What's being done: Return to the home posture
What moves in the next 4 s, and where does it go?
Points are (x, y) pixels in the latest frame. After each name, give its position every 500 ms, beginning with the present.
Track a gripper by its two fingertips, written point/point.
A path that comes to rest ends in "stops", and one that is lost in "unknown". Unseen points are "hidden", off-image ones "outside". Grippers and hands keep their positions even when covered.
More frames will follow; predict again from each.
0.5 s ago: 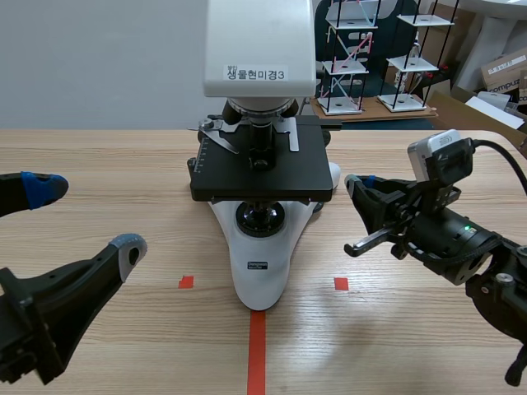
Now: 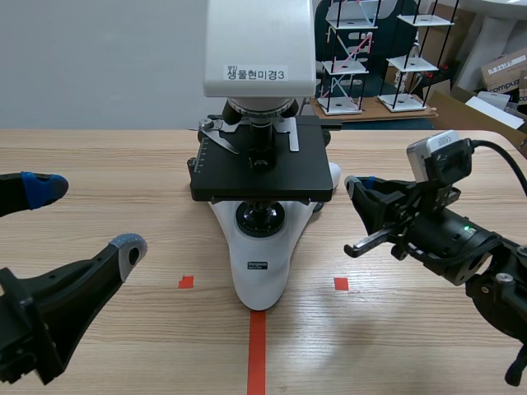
right gripper: (349, 181)/(355, 181) (362, 197)/(399, 176) (375, 213)/(444, 171) (392, 232)/(472, 178) (406, 249)/(491, 185) (405, 251)/(490, 186) stops

